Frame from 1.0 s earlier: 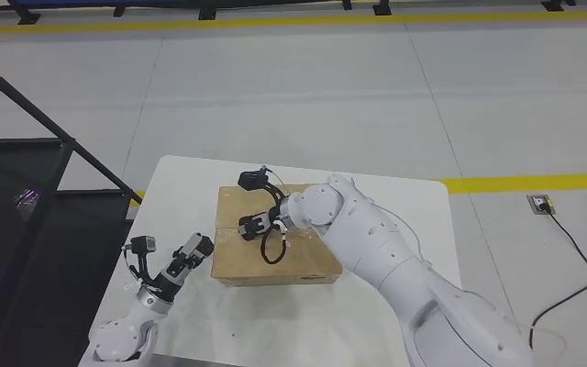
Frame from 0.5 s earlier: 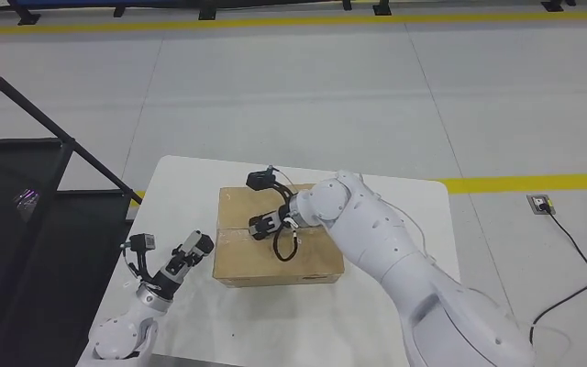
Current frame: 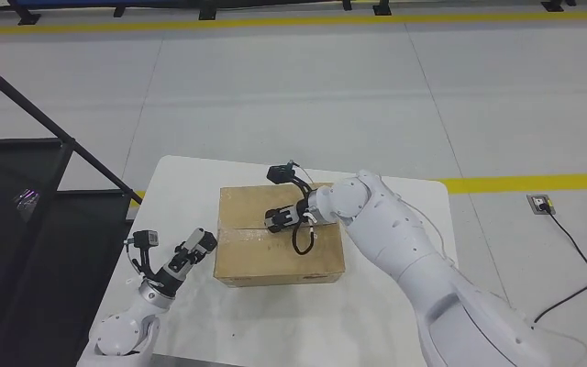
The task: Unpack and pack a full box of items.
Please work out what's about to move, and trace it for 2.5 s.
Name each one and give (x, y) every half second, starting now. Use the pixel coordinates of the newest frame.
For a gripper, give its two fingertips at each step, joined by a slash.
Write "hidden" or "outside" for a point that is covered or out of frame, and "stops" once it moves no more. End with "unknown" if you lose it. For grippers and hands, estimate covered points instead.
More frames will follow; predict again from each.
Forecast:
robot's left gripper: (210, 234)/(200, 231) (208, 235)/(197, 232) (210, 236)/(199, 234) (200, 234)/(187, 232) (161, 225)/(142, 231) (161, 225)/(142, 231)
robot's right gripper: (264, 223)/(265, 223) (273, 220)/(273, 220) (298, 222)/(298, 222) (319, 215)/(319, 215) (356, 193)/(373, 195) (352, 198)/(383, 200)

